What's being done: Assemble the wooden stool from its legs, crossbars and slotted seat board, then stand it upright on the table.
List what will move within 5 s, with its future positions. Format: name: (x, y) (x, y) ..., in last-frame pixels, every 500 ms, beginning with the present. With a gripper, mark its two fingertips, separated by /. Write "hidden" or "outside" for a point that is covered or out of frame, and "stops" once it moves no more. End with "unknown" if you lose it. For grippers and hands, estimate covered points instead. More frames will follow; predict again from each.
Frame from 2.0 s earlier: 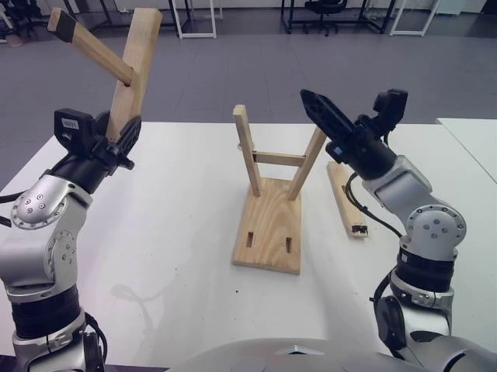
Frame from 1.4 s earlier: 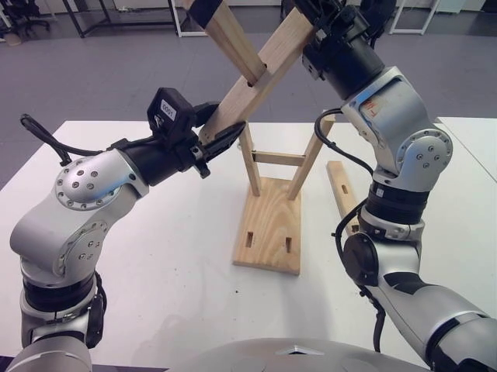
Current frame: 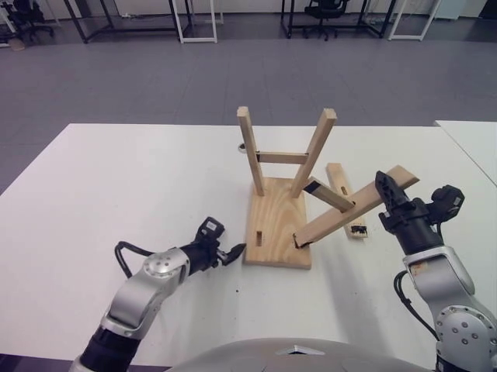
slotted wooden seat board with two legs and a crossbar: (280, 203) (283, 199) (294, 198) (291, 198) (291, 196) (291, 196) (291, 196) (291, 196) (291, 196) (291, 196) (283, 197)
wooden leg with attached crossbar: (349, 205) (337, 195) (352, 193) (341, 196) (343, 194) (344, 193) (344, 193) (344, 193) (344, 193) (343, 193) (327, 198)
wooden leg with a slot: (346, 199) (346, 199) (346, 199) (346, 199) (346, 199) (344, 199) (374, 179) (264, 42) (262, 49) (203, 121) (200, 206)
left gripper: (220, 230)/(246, 244) (222, 206)/(245, 219) (214, 202)/(238, 215) (215, 196)/(240, 209) (210, 188)/(236, 200) (211, 182)/(238, 194) (189, 116)/(221, 126) (205, 0)/(234, 0) (212, 0)/(235, 0) (172, 78)/(188, 71) (172, 185)/(181, 175)
right gripper: (377, 171)/(388, 177) (346, 153)/(371, 160) (367, 155)/(392, 162) (348, 161)/(373, 166) (406, 63)/(439, 70) (354, 182)/(377, 175) (370, 194)/(388, 188) (278, 87)/(301, 56) (280, 92)/(301, 63) (328, 122)/(361, 93) (319, 229)/(339, 208)

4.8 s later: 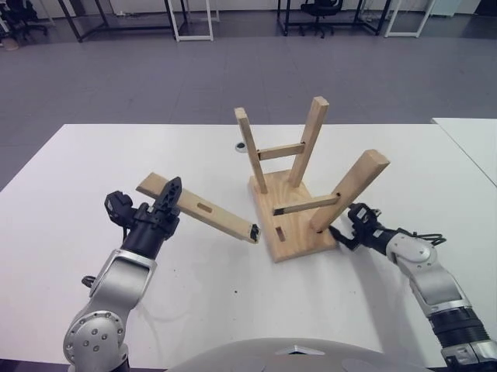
slotted wooden seat board with two legs and a crossbar: (290, 197) (273, 196) (269, 195) (268, 193) (271, 187) (270, 181) (269, 176) (269, 173) (269, 173) (266, 208) (266, 208)
wooden leg with attached crossbar: (342, 194) (306, 204) (299, 204) (297, 202) (299, 192) (299, 186) (299, 179) (300, 175) (304, 175) (221, 226) (202, 208)
wooden leg with a slot: (200, 208) (201, 202) (214, 191) (224, 188) (233, 180) (233, 176) (233, 172) (234, 170) (237, 172) (195, 177) (212, 160)
left gripper: (171, 187)/(179, 177) (174, 183)/(182, 173) (185, 162)/(211, 159) (202, 161)/(228, 157) (216, 153)/(238, 150) (218, 102)/(244, 105) (221, 50)/(250, 60) (218, 26)/(248, 37) (207, 43)/(234, 47) (144, 223)/(169, 236) (185, 204)/(206, 219)
right gripper: (328, 226)/(349, 207) (304, 233)/(323, 211) (325, 186)/(349, 159) (276, 122)/(311, 81) (235, 164)/(251, 140) (263, 109)/(283, 94) (291, 53)/(316, 47) (317, 31)/(343, 32) (339, 60)/(362, 63) (343, 50)/(384, 24) (304, 229)/(319, 205)

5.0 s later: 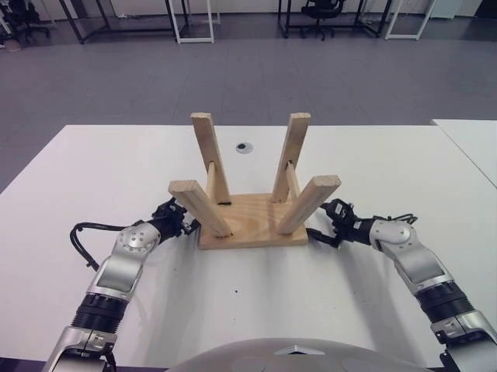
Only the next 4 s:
slotted wooden seat board with two legs and a crossbar: (266, 208) (269, 218) (273, 228) (276, 233) (278, 231) (286, 215) (281, 222) (278, 227) (272, 216)
wooden leg with attached crossbar: (202, 208) (209, 202) (217, 197) (223, 193) (224, 190) (228, 172) (223, 195) (221, 219) (219, 208)
wooden leg with a slot: (212, 160) (216, 183) (220, 205) (223, 218) (225, 216) (228, 211) (215, 263) (224, 295) (214, 281)
left gripper: (185, 204)/(206, 219) (182, 227)/(197, 250) (178, 251)/(188, 281) (186, 256)/(191, 285) (206, 239)/(211, 258) (207, 217)/(212, 230) (185, 216)/(191, 216) (185, 235)/(187, 219) (128, 147)/(136, 141)
right gripper: (304, 229)/(319, 205) (322, 251)/(333, 223) (340, 272)/(347, 241) (338, 277)/(345, 248) (311, 261)/(323, 242) (335, 237)/(346, 221) (351, 217)/(361, 217) (370, 190)/(363, 213) (418, 112)/(401, 132)

